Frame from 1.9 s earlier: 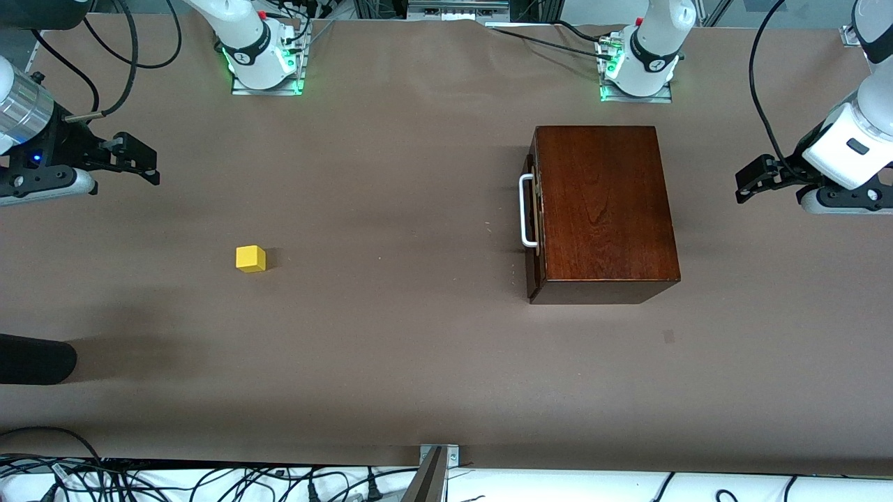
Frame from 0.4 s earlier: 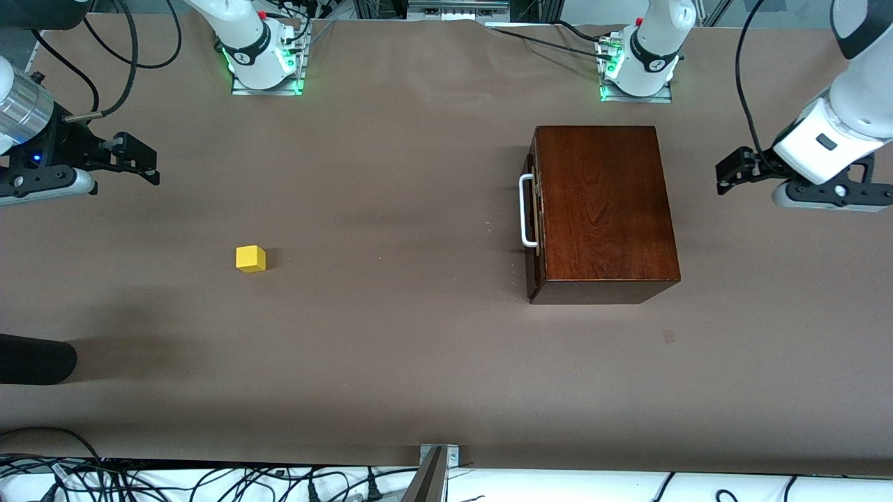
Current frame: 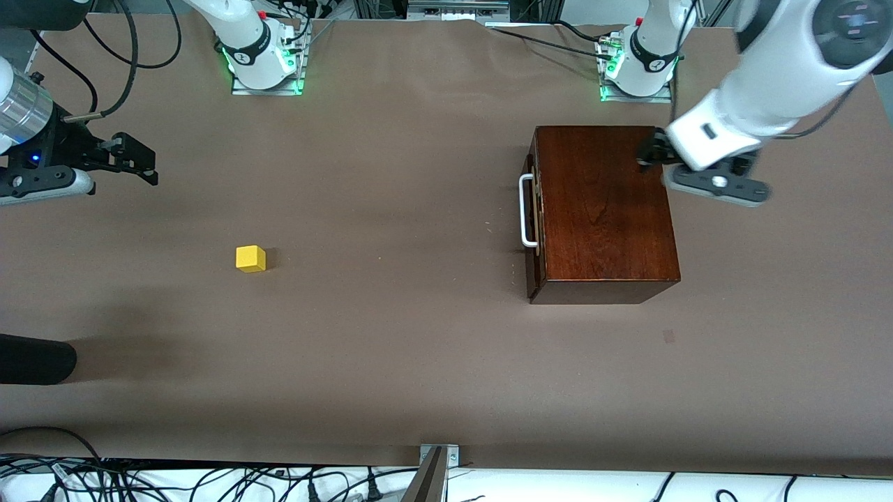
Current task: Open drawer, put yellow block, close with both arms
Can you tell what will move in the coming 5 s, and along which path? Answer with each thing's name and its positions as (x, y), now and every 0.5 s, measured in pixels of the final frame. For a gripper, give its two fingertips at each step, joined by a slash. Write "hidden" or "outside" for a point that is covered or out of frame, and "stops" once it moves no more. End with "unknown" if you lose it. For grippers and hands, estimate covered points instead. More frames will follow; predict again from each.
wooden drawer with white handle: (596, 212) (596, 212) (596, 212) (596, 212) (596, 212) (596, 212) (590, 212) (579, 212) (568, 212) (557, 212) (547, 212)
robot's left gripper: (647, 166)/(699, 179) (539, 166)/(585, 181) (463, 186)/(505, 191) (480, 200)/(517, 202) (492, 200)/(530, 201) (497, 203)/(532, 204) (488, 208)/(523, 209) (470, 210)/(505, 209) (457, 209)/(493, 209) (446, 209)/(482, 209) (436, 205)/(473, 206)
robot's right gripper: (97, 189)/(153, 181) (96, 189)/(153, 181) (96, 189)/(153, 181) (96, 189)/(153, 181) (96, 189)/(153, 181) (96, 189)/(153, 181) (96, 189)/(153, 181) (91, 193)/(147, 186) (91, 195)/(147, 189) (92, 205)/(148, 198) (99, 206)/(154, 197)

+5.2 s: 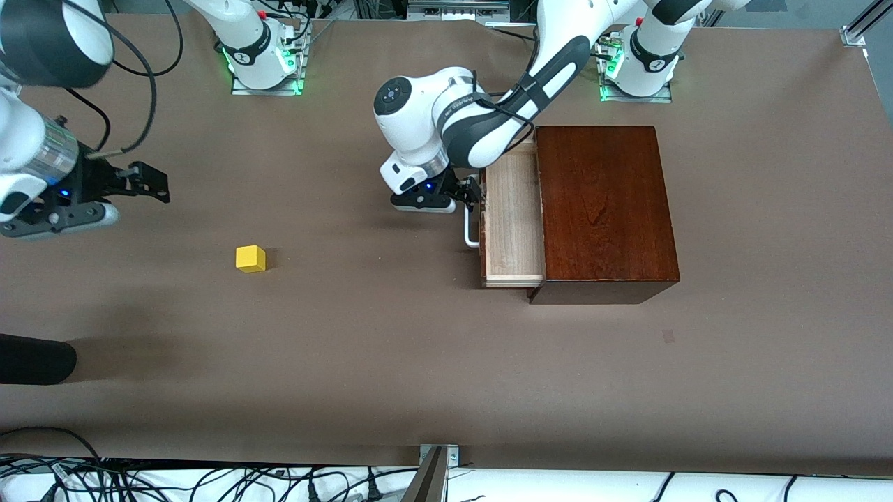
yellow block: (251, 258) (251, 258) (251, 258) (251, 258) (251, 258) (251, 259) (248, 263) (242, 270) (287, 254) (379, 221) (449, 200)
robot's left gripper: (434, 203)/(470, 205) (444, 192)/(481, 196) (502, 200)/(553, 204) (606, 219)/(662, 230) (701, 200)/(760, 207) (731, 191)/(790, 195) stops
robot's right gripper: (112, 207)/(165, 198) (157, 236)/(203, 229) (188, 249)/(229, 244) (220, 261)/(257, 258) (226, 259)/(263, 255) (232, 258)/(265, 254) (238, 262)/(259, 260) (228, 271)/(252, 267) (270, 255)/(296, 245) (360, 222)/(383, 205) (440, 206)/(453, 183)

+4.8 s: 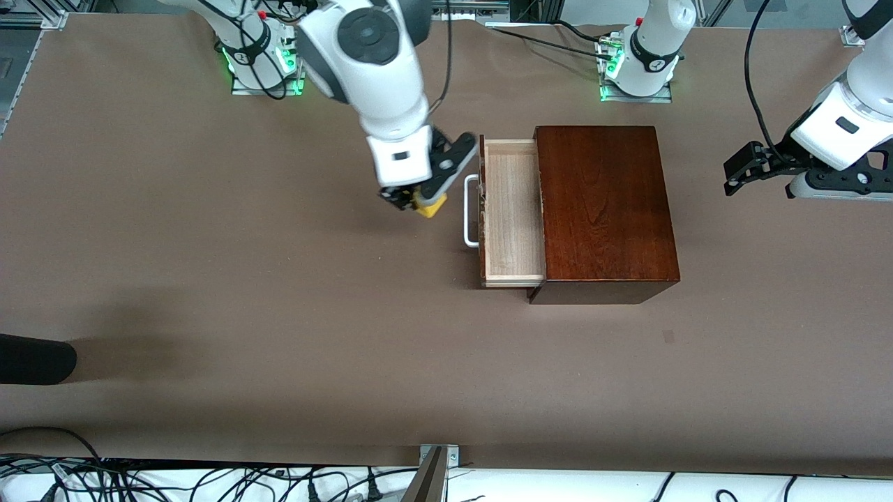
yellow block: (430, 201) (478, 199) (501, 199) stops
robot's left gripper: (729, 189)/(787, 192) (729, 188)/(787, 192) (727, 188)/(785, 192) (726, 188)/(784, 191) (724, 186)/(782, 190) (721, 185)/(779, 189) (717, 185)/(775, 190) (717, 186)/(775, 191) (717, 186)/(775, 192) (698, 181)/(756, 192) (666, 170)/(720, 193)
robot's right gripper: (414, 206)/(431, 186) (472, 211)/(480, 188) (498, 212)/(499, 191) (497, 215)/(495, 194) (498, 215)/(496, 194) (499, 213)/(497, 193) (499, 212)/(497, 192) (503, 217)/(500, 182) (496, 220)/(499, 180) (400, 267)/(423, 221) (292, 263)/(330, 217)

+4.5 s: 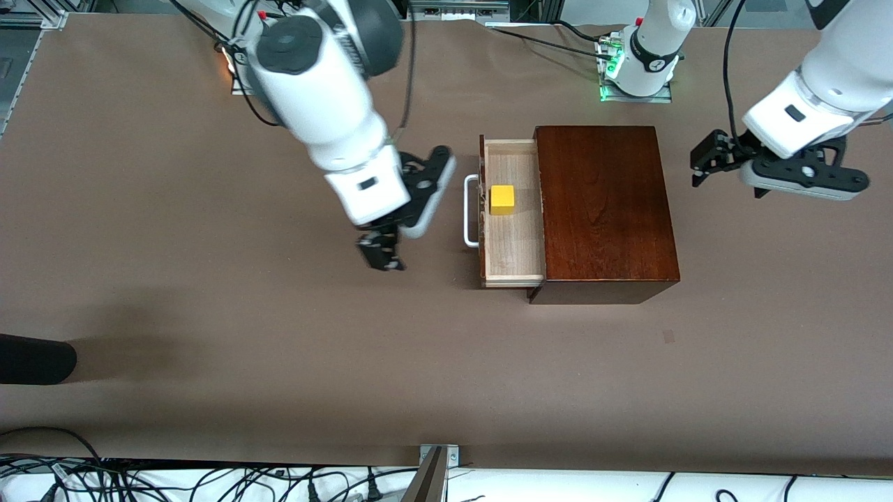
wooden drawer with white handle: (543, 212) (543, 212) (543, 212) (543, 212) (543, 212) (543, 212) (543, 212) (543, 212) (543, 212) (553, 212) (572, 212)
robot's left gripper: (698, 181)/(756, 192) (666, 170)/(719, 192) (628, 154)/(676, 182) (576, 135)/(618, 168) (541, 131)/(575, 168) (544, 142)/(558, 190) (500, 167)/(500, 213) (449, 155)/(443, 197) (449, 170)/(440, 207) (471, 181)/(464, 218) (487, 180)/(480, 218)
robot's right gripper: (399, 267)/(422, 221) (290, 263)/(329, 217) (203, 225)/(253, 190) (155, 196)/(208, 176) (133, 188)/(189, 176) (117, 189)/(174, 178) (114, 195)/(171, 186) (110, 194)/(168, 185) stops

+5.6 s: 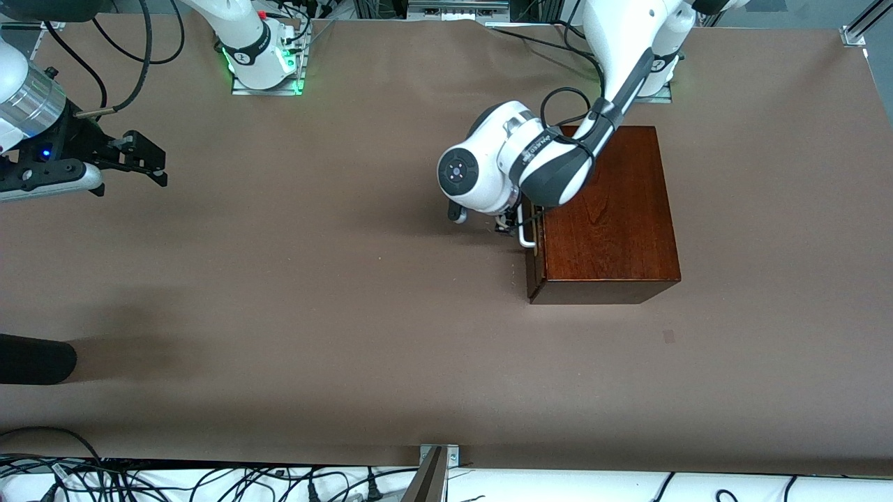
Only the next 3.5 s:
robot's left gripper: (522, 185)/(517, 224) (526, 185)/(520, 224) (508, 182)/(507, 223) (525, 203)/(540, 247) (621, 236)/(655, 280) (667, 211)/(726, 234) (742, 186)/(799, 188) (741, 186)/(796, 186)

